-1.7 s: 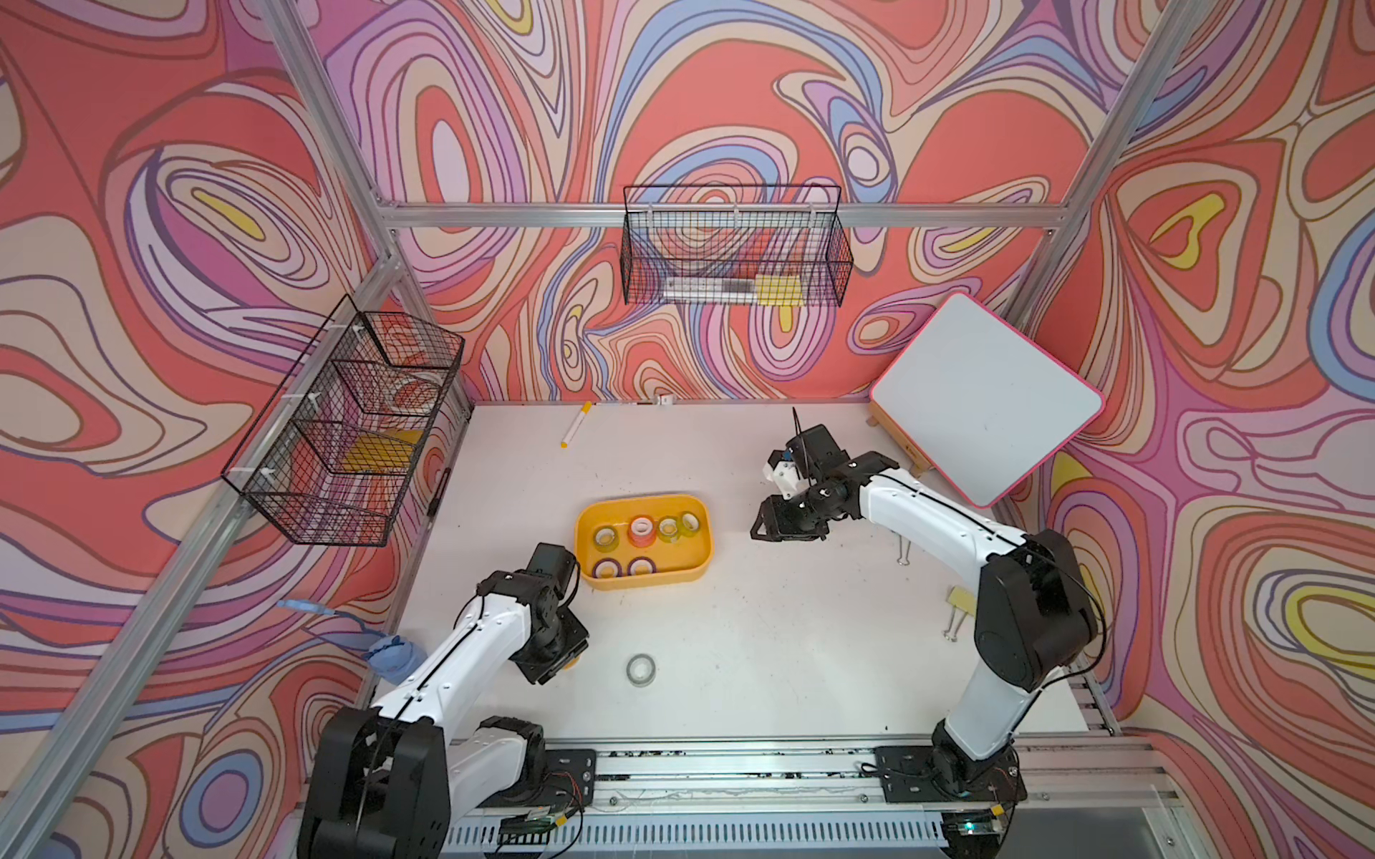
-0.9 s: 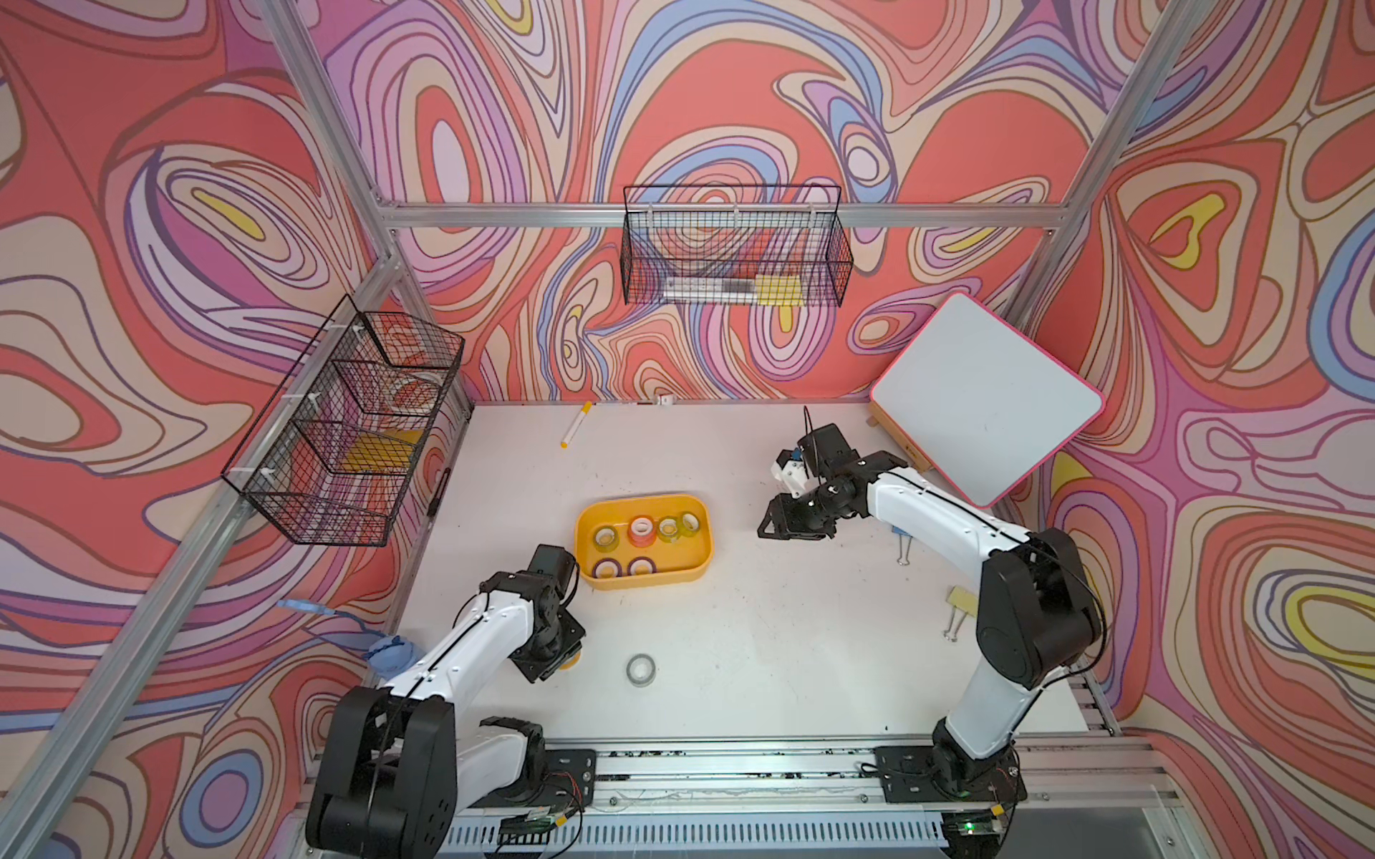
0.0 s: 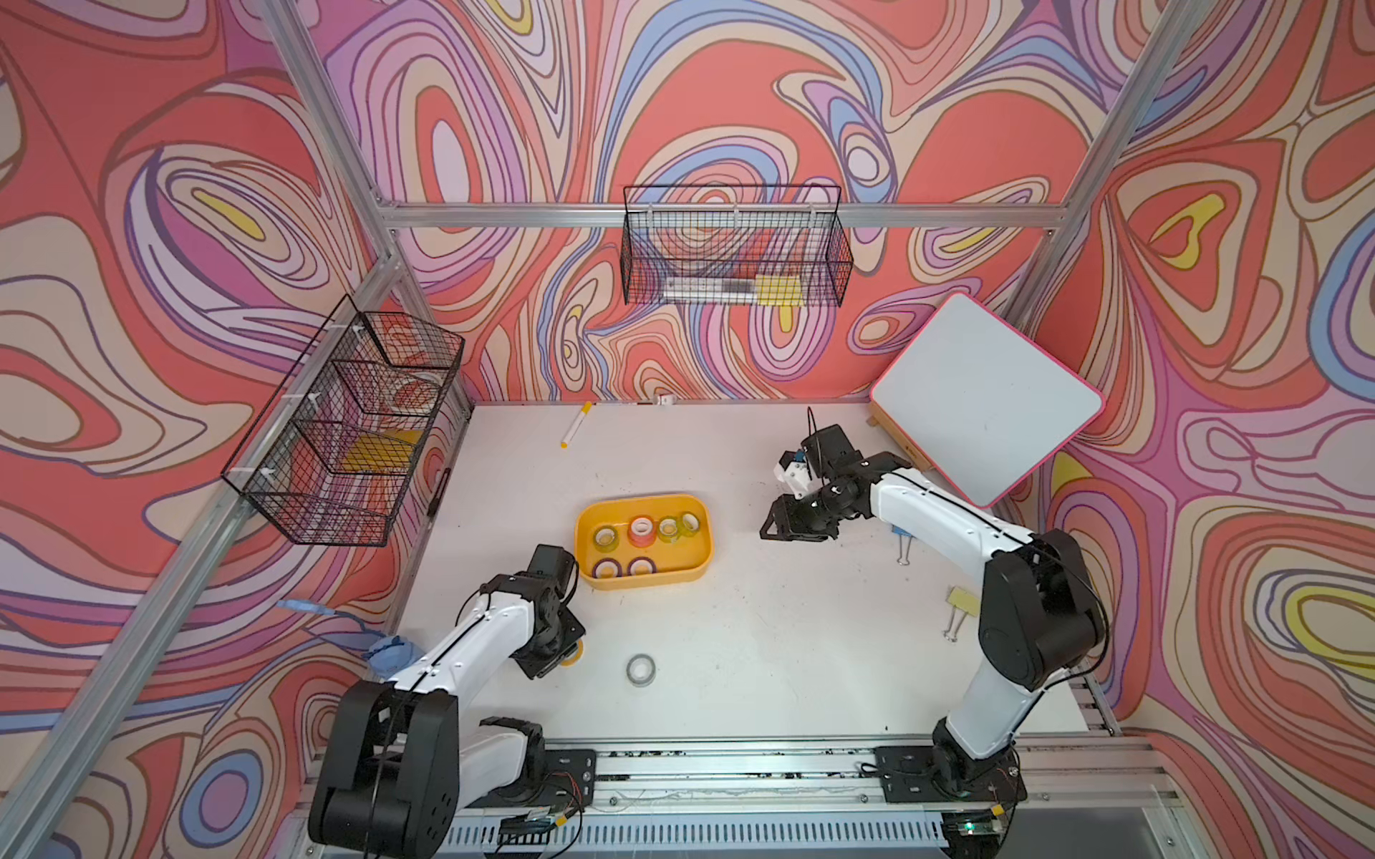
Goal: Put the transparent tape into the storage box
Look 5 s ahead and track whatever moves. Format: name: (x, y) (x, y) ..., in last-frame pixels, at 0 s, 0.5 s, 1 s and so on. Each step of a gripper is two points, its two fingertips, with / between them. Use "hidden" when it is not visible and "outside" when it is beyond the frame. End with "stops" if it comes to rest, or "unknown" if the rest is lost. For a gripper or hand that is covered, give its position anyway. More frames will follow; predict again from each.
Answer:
small orange tape roll: (569, 655) (575, 629) hidden hidden (640, 528) (642, 528) (642, 528) hidden (642, 528) stops
robot's left gripper: (554, 661)/(560, 655) (557, 647)/(564, 642) (586, 570)/(593, 566) (614, 543)/(621, 540) (628, 532)/(635, 529) (632, 529)/(638, 527) (622, 531)/(646, 522) (626, 552)/(652, 548) (620, 656)/(644, 656) (618, 672)/(635, 673) (624, 673)/(636, 673)

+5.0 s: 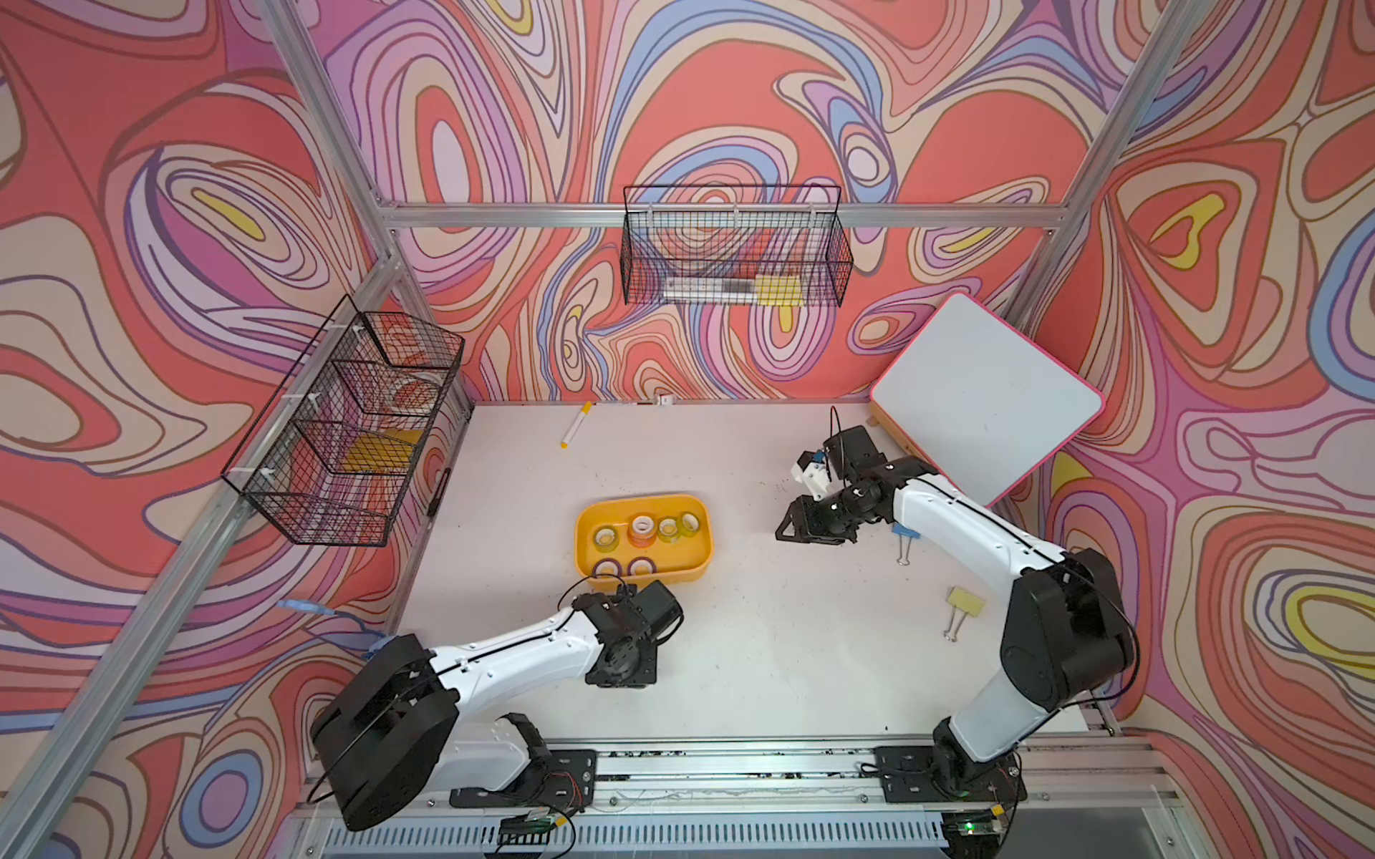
robot's left gripper: (623, 673)/(635, 673) (628, 664)/(635, 664) (645, 597)/(653, 597) (656, 551)/(663, 551) (669, 527)/(675, 527) (658, 564)/(664, 564) (663, 560)/(669, 560) (656, 562)/(678, 561) (627, 498)/(680, 495) (561, 529)/(611, 521) (565, 550)/(601, 542)
robot's right gripper: (779, 536)/(796, 538) (779, 536)/(796, 538) (779, 536)/(796, 538) (779, 535)/(796, 538) (778, 536)/(796, 538) (776, 534)/(794, 537) (776, 532)/(793, 536) (775, 529)/(795, 533) (775, 509)/(798, 510) (758, 495)/(791, 496) (734, 512)/(755, 514)

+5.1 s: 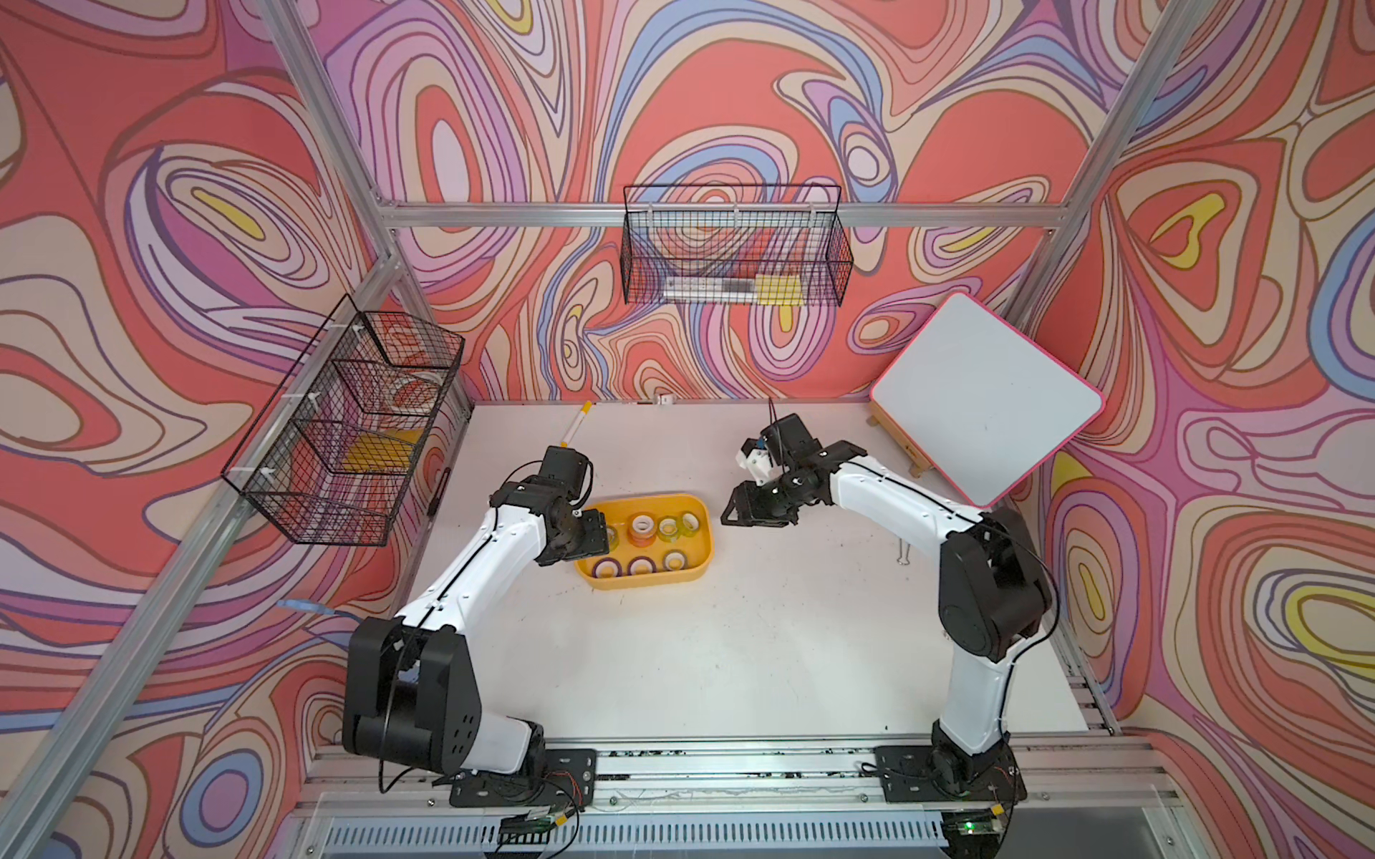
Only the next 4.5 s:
small orange tape roll: (642, 528) (642, 528) (642, 528) (673, 530) (708, 532) (720, 533) stops
transparent tape roll: (675, 560) (675, 560) (675, 560) (706, 564) (742, 568) (754, 569) stops
yellow storage box: (645, 541) (645, 541) (645, 541) (676, 544) (712, 547) (725, 548) stops
robot's left gripper: (565, 552)/(601, 545) (562, 556)/(598, 548) (566, 559)/(603, 550) (564, 556)/(602, 547) (558, 555)/(596, 546) (548, 555)/(598, 544) (531, 540)/(586, 530) (517, 541)/(570, 533) (530, 521)/(581, 520) (528, 523)/(580, 521)
robot's right gripper: (725, 521)/(744, 522) (708, 530)/(720, 531) (706, 536)/(711, 537) (728, 540)/(730, 541) (785, 547)/(787, 547) (782, 535)/(809, 539) (826, 490)/(870, 496) (878, 503)/(925, 510) stops

